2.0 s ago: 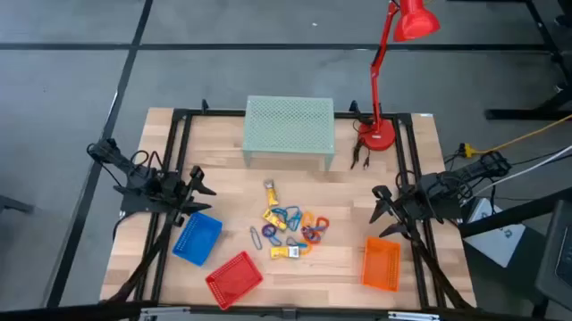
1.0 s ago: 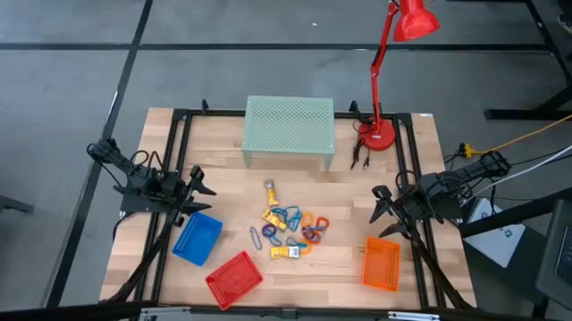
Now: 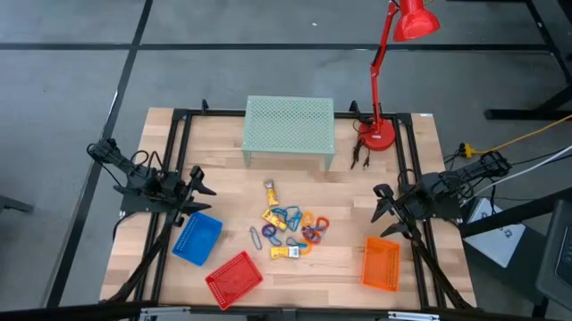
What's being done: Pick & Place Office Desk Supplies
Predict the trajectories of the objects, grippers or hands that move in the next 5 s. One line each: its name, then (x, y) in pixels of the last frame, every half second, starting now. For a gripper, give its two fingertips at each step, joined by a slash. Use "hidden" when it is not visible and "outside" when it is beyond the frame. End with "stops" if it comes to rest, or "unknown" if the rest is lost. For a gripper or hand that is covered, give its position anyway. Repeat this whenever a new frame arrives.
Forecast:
yellow glue tube: (271, 193) (271, 193) (271, 193) (271, 193) (271, 193) (271, 193) hidden hidden hidden hidden (224, 217)
robot's left gripper: (219, 196)/(215, 207) (218, 196)/(214, 207) (221, 188)/(220, 199) (223, 188)/(221, 199) (235, 181)/(236, 196) (266, 195)/(263, 209) (273, 186)/(265, 196) (273, 186)/(265, 195) (271, 190)/(268, 194) (269, 196)/(268, 199) (229, 214)/(228, 218)
robot's right gripper: (382, 236)/(372, 222) (385, 235)/(374, 221) (371, 209)/(367, 193) (369, 190)/(367, 175) (366, 184)/(366, 170) stops

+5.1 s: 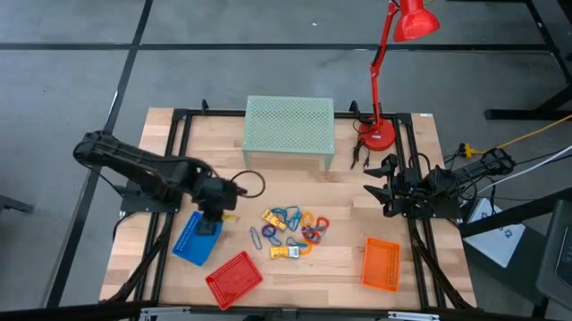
yellow glue tube: (224, 217) hidden (203, 235) hidden (204, 245) (204, 245) (204, 245) (204, 245) (204, 245) hidden hidden
yellow glue tube: (274, 219) (274, 219) (274, 219) (274, 219) (274, 219) (274, 219) (275, 220) (274, 221) (262, 223) (236, 226) (212, 235)
robot's left gripper: (224, 217)/(223, 220) (197, 235)/(198, 239) (197, 233)/(199, 237) (200, 226)/(205, 237) (250, 208)/(250, 220) (270, 208)/(265, 219) (270, 210)/(266, 220) (268, 213)/(267, 216) (257, 217)/(256, 220) (224, 222)/(225, 225) (200, 243)/(202, 246)

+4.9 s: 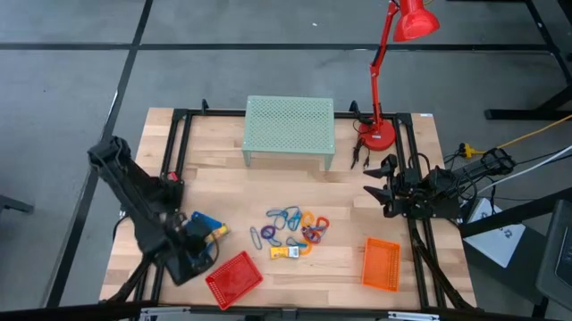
yellow glue tube: (214, 235) (200, 239) (194, 237) hidden (193, 238) (193, 238) (193, 238) (193, 238) (193, 238) hidden hidden
yellow glue tube: (285, 252) (285, 252) (285, 252) (285, 252) (285, 252) (286, 252) (287, 252) (288, 252) (260, 246) (215, 241) (197, 236)
robot's left gripper: (206, 238)/(207, 241) (191, 245)/(194, 247) (187, 237)/(195, 245) (236, 227)/(240, 239) (281, 227)/(280, 239) (290, 241)/(289, 254) (285, 249)/(283, 262) (281, 252)/(280, 260) (275, 250)/(275, 256) (217, 234)/(219, 239) (200, 233)/(203, 237)

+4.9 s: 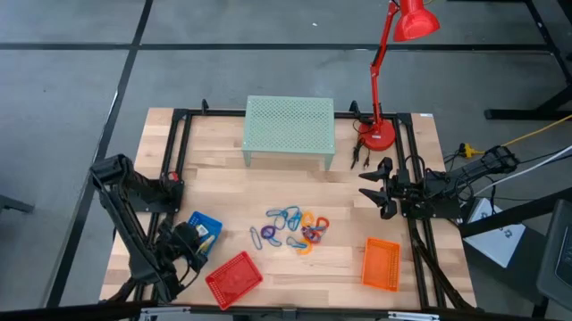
red tape roll: (323, 223) (323, 223) (323, 223) (323, 223) (323, 223) (323, 223) (323, 223) (323, 223) (330, 224) (342, 225) (351, 226)
robot's left gripper: (198, 232)/(201, 236) (200, 230)/(208, 239) (219, 216)/(226, 228) (237, 208)/(242, 220) (255, 200)/(258, 213) (253, 203)/(255, 216) (253, 207)/(254, 220) stops
robot's right gripper: (359, 189)/(359, 176) (360, 189)/(359, 176) (362, 186)/(361, 173) (355, 184)/(356, 172) (331, 196)/(335, 184) (326, 214)/(332, 202) (325, 223)/(331, 212) (325, 219)/(333, 209) (331, 211)/(331, 210) (339, 199)/(339, 199) (362, 234)/(362, 233)

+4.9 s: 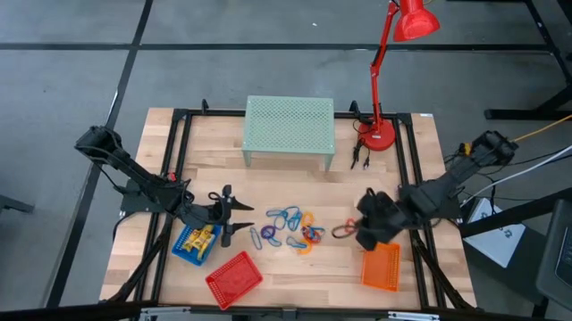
purple tape roll: (267, 232) (267, 232) (267, 232) (267, 232) (267, 232) (267, 232) (268, 231) (267, 231) (267, 231) (268, 224) (269, 217)
light blue carabiner clip: (273, 239) (273, 239) (273, 239) (273, 239) (273, 239) (273, 239) (273, 239) (272, 237) (272, 235) (275, 227) (278, 218)
robot's left gripper: (253, 209)/(254, 222) (253, 210)/(254, 223) (254, 211)/(254, 224) (263, 207)/(263, 219) (269, 220)/(267, 231) (266, 220)/(265, 229) (267, 220)/(266, 228) (266, 223)/(265, 229) (266, 223)/(266, 223) (272, 211)/(272, 212) (275, 210)/(275, 210)
robot's right gripper: (357, 226)/(357, 225) (379, 257)/(380, 257) (380, 265)/(385, 258) (356, 248)/(361, 236) (351, 243)/(355, 230) stops

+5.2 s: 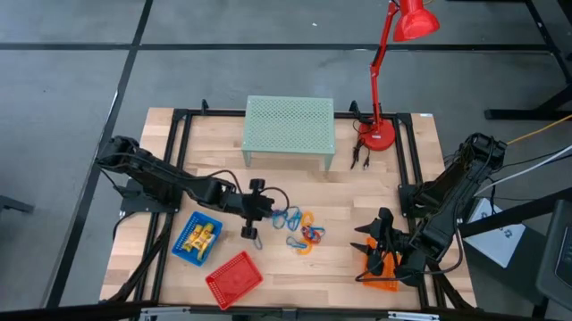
purple tape roll: (270, 214) (271, 219) (273, 224) (290, 227) (310, 230) (318, 234) (325, 237) (330, 248) (335, 261) stops
light blue carabiner clip: (279, 215) (286, 203) (293, 190) (296, 185) stops
robot's left gripper: (272, 209)/(272, 209) (272, 209)/(272, 209) (277, 216)/(277, 216) (288, 220)/(288, 220) (310, 221)/(310, 221) (327, 228)/(327, 228) (325, 228)/(325, 228) (325, 221)/(324, 225) (323, 217)/(321, 225) (317, 220)/(314, 227) (311, 218)/(309, 225)
robot's right gripper: (351, 243)/(355, 230) (351, 243)/(355, 230) (351, 244)/(355, 230) (349, 241)/(353, 228) (340, 241)/(344, 226) (330, 242)/(335, 227) (332, 238)/(333, 232) (334, 234)/(334, 234) (334, 239)/(334, 239) (332, 263)/(334, 251) (336, 260)/(340, 249)

